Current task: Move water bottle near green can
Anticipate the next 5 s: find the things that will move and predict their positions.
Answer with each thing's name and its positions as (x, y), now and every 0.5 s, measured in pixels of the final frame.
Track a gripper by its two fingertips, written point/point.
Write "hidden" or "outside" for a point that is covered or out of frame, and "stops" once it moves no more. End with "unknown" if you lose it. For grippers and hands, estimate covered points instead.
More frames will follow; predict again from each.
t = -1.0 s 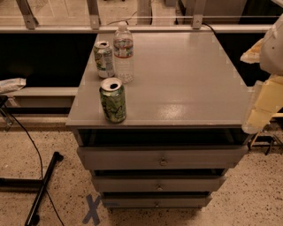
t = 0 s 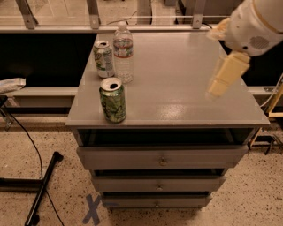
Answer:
clear plastic water bottle: (124, 54) (124, 54) (124, 54) (124, 54) (124, 54) (124, 54) (124, 54) (127, 54) (139, 49) (151, 56) (150, 73)
robot gripper with yellow fingers: (211, 96)/(208, 35) (174, 70)/(178, 15) (148, 53)/(162, 5) (134, 52)/(155, 14) (122, 53)/(143, 22) (114, 54)/(134, 28) (109, 52)/(128, 28) (115, 47)/(126, 31) (129, 41)/(138, 27) (140, 50)/(148, 34) (139, 68)/(148, 50)

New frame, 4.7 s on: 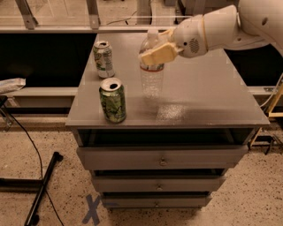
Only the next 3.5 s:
clear plastic water bottle: (152, 64) (149, 78) (148, 84) stops
robot gripper with yellow fingers: (141, 59)/(149, 41) (138, 72)/(147, 54) (137, 77)/(147, 59) (138, 78)/(149, 60) (138, 82)/(152, 57) (139, 89)/(155, 52) (151, 84)/(164, 38) (161, 75)/(172, 26)

